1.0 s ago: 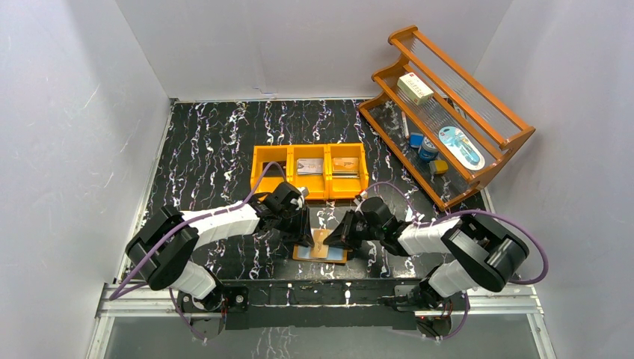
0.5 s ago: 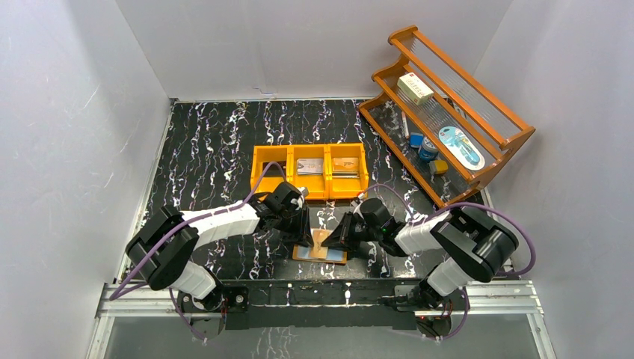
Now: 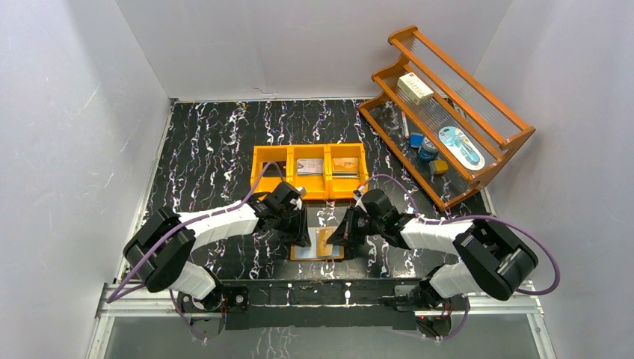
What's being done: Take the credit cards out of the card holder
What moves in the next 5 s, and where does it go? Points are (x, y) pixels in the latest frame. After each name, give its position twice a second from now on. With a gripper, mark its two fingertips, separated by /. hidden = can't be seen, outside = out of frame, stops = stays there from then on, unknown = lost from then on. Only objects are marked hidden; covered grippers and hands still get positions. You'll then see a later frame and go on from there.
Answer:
gold credit card: (325, 242) (328, 237) (339, 217) (353, 182) (348, 162) (343, 167) stops
left gripper: (304, 246)/(310, 244) (303, 235)/(310, 233) (291, 220)/(299, 215) (261, 211)/(270, 207) (241, 215)/(250, 210) (245, 213)/(254, 209) stops
right gripper: (327, 243)/(329, 239) (329, 238)/(331, 234) (340, 218)/(342, 214) (355, 185)/(355, 181) (351, 167)/(349, 161) (340, 165)/(337, 160) (338, 168)/(335, 163) (338, 169)/(334, 163) (338, 169)/(334, 163) (339, 167)/(331, 155) (320, 191)/(313, 177)

